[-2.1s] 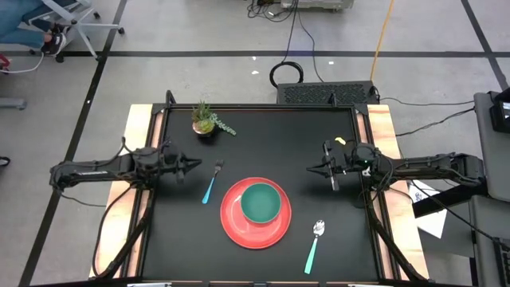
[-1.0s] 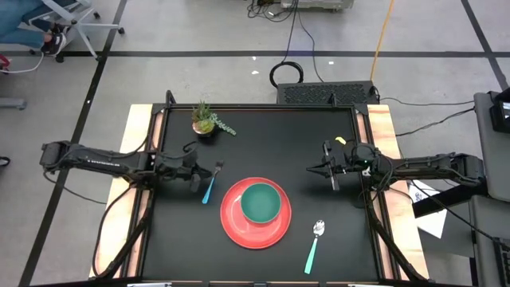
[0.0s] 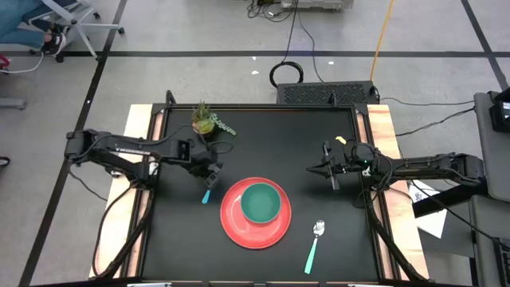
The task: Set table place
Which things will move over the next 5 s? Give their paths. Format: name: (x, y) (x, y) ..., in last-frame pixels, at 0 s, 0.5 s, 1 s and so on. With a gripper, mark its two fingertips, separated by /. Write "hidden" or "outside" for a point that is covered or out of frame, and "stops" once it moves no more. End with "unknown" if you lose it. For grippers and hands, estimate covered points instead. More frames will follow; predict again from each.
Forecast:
blue-handled fork: (212, 182) (212, 182) (212, 182) (212, 181) (211, 180) (210, 179) (215, 177) (227, 177) (236, 189) (236, 201) (234, 202)
left gripper: (212, 186)/(220, 168) (212, 187)/(218, 172) (211, 187)/(215, 173) (210, 185)/(212, 174) (210, 183)/(211, 176) (210, 180)/(210, 178) (214, 178)/(215, 175) (226, 179)/(227, 176) (235, 190)/(236, 187) (236, 202)/(236, 199) (234, 203)/(234, 201)

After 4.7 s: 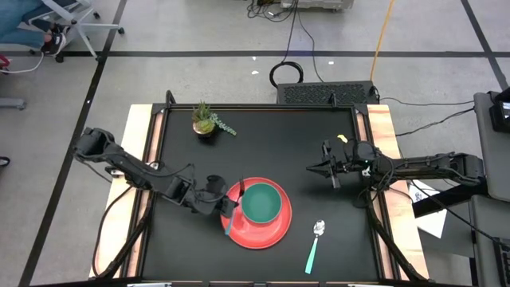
blue-handled fork: (235, 206) (233, 200) (224, 170) (232, 190) (235, 200) (234, 202) (233, 204) (236, 206) (240, 207) (242, 208) (238, 206)
left gripper: (235, 206)/(236, 204) (233, 201)/(233, 199) (223, 172)/(224, 170) (231, 192)/(232, 190) (234, 201)/(235, 199) (233, 204)/(234, 201) (233, 206)/(234, 204) (236, 207)/(237, 205) (239, 209)/(241, 206) (241, 209)/(243, 207) (237, 208)/(239, 206)

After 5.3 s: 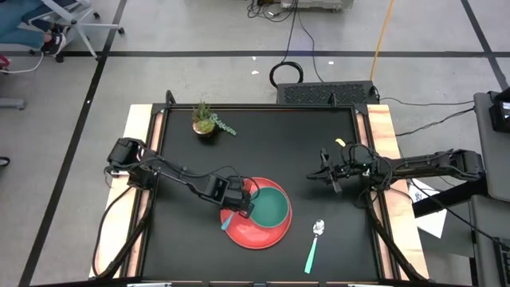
left gripper: (235, 207)/(237, 205) (239, 204)/(240, 202) (241, 205)/(243, 203) (241, 205)/(243, 203) (241, 205)/(243, 203) (241, 205)/(243, 203) (241, 205)/(243, 203) (241, 205)/(243, 203) (239, 206)/(245, 202) stops

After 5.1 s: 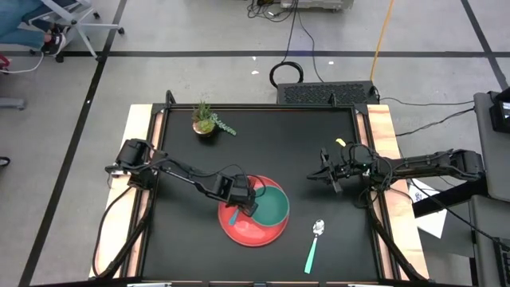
left gripper: (234, 206)/(247, 200) (234, 205)/(247, 200) (234, 205)/(246, 200) (233, 205)/(246, 200) (234, 203)/(247, 196) (235, 202)/(247, 193) (235, 201)/(247, 192) (235, 203)/(246, 192) (237, 197)/(246, 185) (239, 191)/(245, 179) (237, 182)/(240, 173)

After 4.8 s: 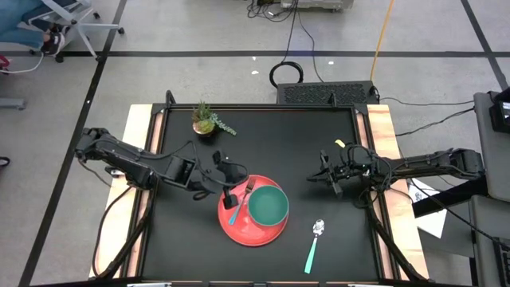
left gripper: (239, 187)/(245, 175) (233, 173)/(233, 170) (223, 180)/(223, 178) (218, 176)/(218, 174) (216, 174)/(216, 173) (213, 173)/(213, 172) (204, 172)/(204, 170) stops
right gripper: (306, 179)/(306, 178) (306, 179)/(306, 178) (306, 179)/(306, 178) (306, 179)/(306, 178) (306, 179)/(306, 178) (306, 178)/(306, 177) (307, 177)/(307, 176) (306, 182)/(306, 180) (305, 188)/(305, 187) (299, 192)/(298, 188) (287, 193)/(286, 185)

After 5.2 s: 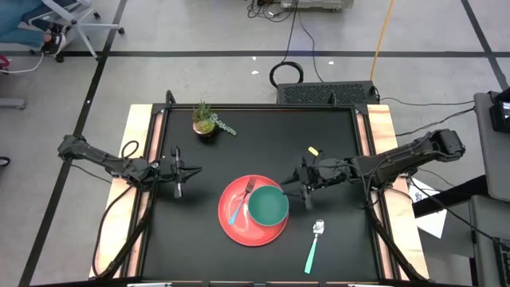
right gripper: (282, 194)/(280, 183) (282, 194)/(280, 183) (279, 187)/(278, 175) (273, 189)/(272, 177) (274, 191)/(273, 178) (274, 190)/(273, 178) (271, 191)/(270, 179) (271, 195)/(270, 183) stops

